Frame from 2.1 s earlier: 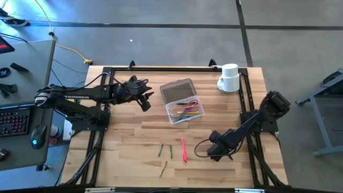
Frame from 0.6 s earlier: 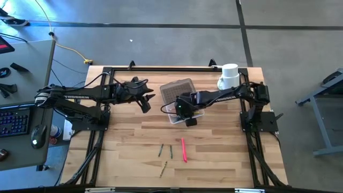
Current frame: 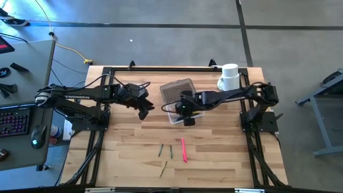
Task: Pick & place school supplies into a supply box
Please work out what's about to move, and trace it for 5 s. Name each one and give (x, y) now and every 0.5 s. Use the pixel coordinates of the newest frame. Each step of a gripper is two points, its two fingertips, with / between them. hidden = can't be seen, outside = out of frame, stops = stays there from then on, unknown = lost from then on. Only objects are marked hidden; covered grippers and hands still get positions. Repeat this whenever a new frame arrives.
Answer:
robot's left gripper: (153, 104)/(155, 108) (149, 131)/(150, 134) (156, 134)/(157, 138) (158, 142)/(159, 146) (159, 142)/(160, 146) (162, 144)/(164, 148) (160, 142)/(163, 146) (161, 145)/(164, 149) (158, 143)/(160, 146) (161, 142)/(161, 143) (169, 135)/(169, 136)
robot's right gripper: (180, 112)/(180, 109) (184, 117)/(183, 114) (183, 116)/(183, 113) (182, 115)/(182, 112) (176, 107)/(176, 104) (177, 107)/(177, 104) (181, 108)/(180, 105) (182, 109)/(182, 106) (182, 112)/(182, 109) (184, 113)/(184, 110) (201, 113)/(201, 110)

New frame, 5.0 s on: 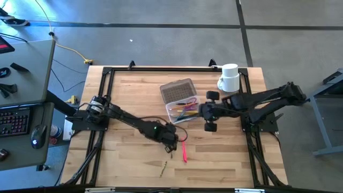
robot's left gripper: (168, 136)/(168, 137) (181, 109)/(182, 110) (180, 116)/(180, 117) (180, 114)/(181, 117) (170, 122)/(172, 126) (162, 148)/(165, 152) (165, 162)/(169, 167) (166, 163)/(169, 168) (163, 161)/(167, 165) (163, 163)/(166, 167) (160, 161)/(164, 165)
robot's right gripper: (200, 113)/(201, 110) (207, 104)/(208, 101) (208, 105)/(208, 102) (207, 105)/(208, 102) (207, 105)/(208, 102) (207, 105)/(208, 102) (207, 105)/(208, 102) stops

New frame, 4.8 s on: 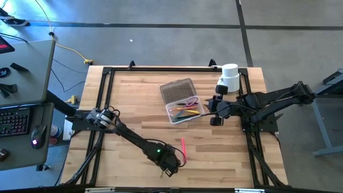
yellow-green crayon: (163, 170) hidden hidden hidden hidden (134, 161) hidden (133, 161) (133, 161) hidden hidden
robot's left gripper: (163, 162)/(166, 165) (160, 159)/(161, 161) (162, 153)/(164, 156) (139, 147)/(142, 150) (127, 157)/(131, 161) (135, 159)/(141, 164) (121, 160)/(127, 165) (111, 161)/(120, 163) (130, 158)/(138, 160) (133, 158)/(140, 160) (140, 155)/(141, 155)
robot's right gripper: (204, 104)/(205, 101) (204, 104)/(205, 101) (204, 110)/(204, 107) (203, 113)/(203, 110) (203, 112)/(203, 109) (199, 112)/(199, 108) stops

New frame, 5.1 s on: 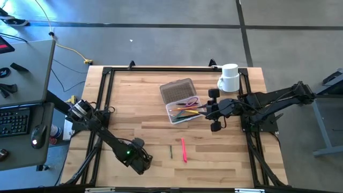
dark green crayon: (171, 152) (171, 152) (171, 152) (171, 152) (171, 152) hidden hidden (157, 155) (156, 157) hidden hidden
robot's left gripper: (141, 153)/(143, 154) (152, 137)/(153, 137) (171, 109)/(172, 110) (179, 110)/(180, 112) (178, 115)/(181, 118) (169, 140)/(172, 144) (169, 148)/(174, 152) (169, 147)/(173, 151) (159, 147)/(161, 152) (154, 157)/(153, 163) (160, 154)/(157, 160)

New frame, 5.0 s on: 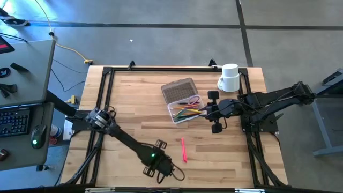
robot's left gripper: (160, 154)/(157, 160) (159, 153)/(157, 158) (159, 152)/(158, 158) (158, 154)/(158, 154) (171, 143)/(171, 144) (183, 112)/(183, 114) (182, 104)/(183, 109) (166, 101)/(168, 106) (159, 98)/(162, 103) (133, 102)/(137, 106) (152, 103)/(155, 108)
robot's right gripper: (199, 115)/(198, 112) (199, 115)/(198, 112) (199, 115)/(198, 112) (199, 115)/(198, 112) (199, 115)/(199, 112) (206, 116)/(206, 112) (206, 114)/(206, 111) (203, 114)/(203, 111) (199, 119)/(199, 116) (192, 118)/(192, 115) (195, 108)/(196, 105)

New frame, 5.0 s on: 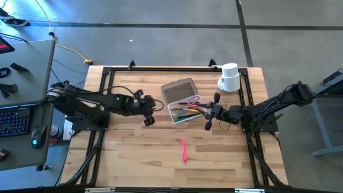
pink pen: (184, 150) (184, 150) (184, 150) hidden hidden (185, 125) (185, 113) hidden (186, 112) stops
robot's left gripper: (152, 103)/(155, 108) (157, 97)/(159, 102) (157, 99)/(159, 103) (157, 99)/(159, 103) (157, 101)/(159, 105) (158, 101)/(160, 105) (158, 101)/(160, 105) (156, 99)/(158, 103) (157, 92)/(160, 95) (159, 84)/(160, 85) (167, 82)/(167, 82)
robot's right gripper: (195, 108)/(196, 105) (187, 145)/(186, 142) (188, 155)/(185, 153) (187, 151)/(184, 149) (187, 148)/(187, 147) (182, 123)/(182, 122) (183, 114)/(183, 112) (182, 113)/(181, 108) (188, 117)/(189, 115) (191, 128)/(191, 128) (191, 128)/(191, 128)

